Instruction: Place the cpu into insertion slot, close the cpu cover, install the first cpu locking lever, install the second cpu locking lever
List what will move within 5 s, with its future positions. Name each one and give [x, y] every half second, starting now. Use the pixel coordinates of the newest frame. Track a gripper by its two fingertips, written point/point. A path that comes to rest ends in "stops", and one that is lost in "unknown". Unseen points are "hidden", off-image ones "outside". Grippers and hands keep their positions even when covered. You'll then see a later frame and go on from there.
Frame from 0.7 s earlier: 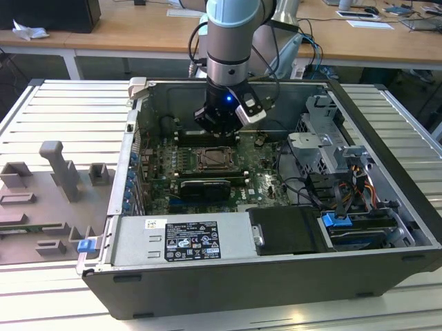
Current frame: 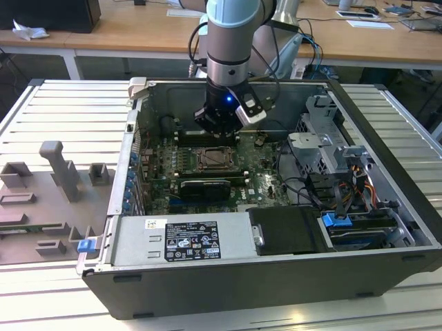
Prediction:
gripper: [222, 145]/[221, 145] [222, 145]/[221, 145] [222, 145]/[221, 145] [222, 146]/[222, 146] [222, 144]/[222, 144] [223, 137]/[223, 137] [224, 137]/[223, 137] [223, 142]/[222, 142] [224, 148]/[223, 148] [224, 152]/[224, 152] [225, 157]/[225, 157]

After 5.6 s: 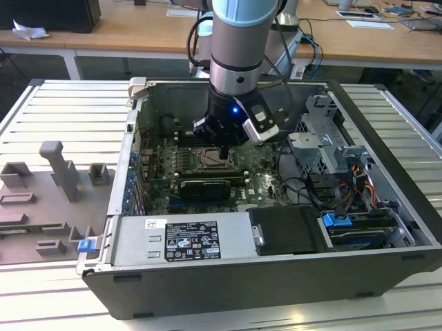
gripper: [223, 158]/[223, 158] [221, 159]/[221, 159] [219, 160]/[218, 160] [210, 166]/[210, 166] [207, 170]/[207, 170] [202, 170]/[202, 170] [200, 170]/[199, 170] [199, 170]/[199, 170] [198, 170]/[198, 170] [197, 170]/[197, 170] [197, 163]/[197, 163]

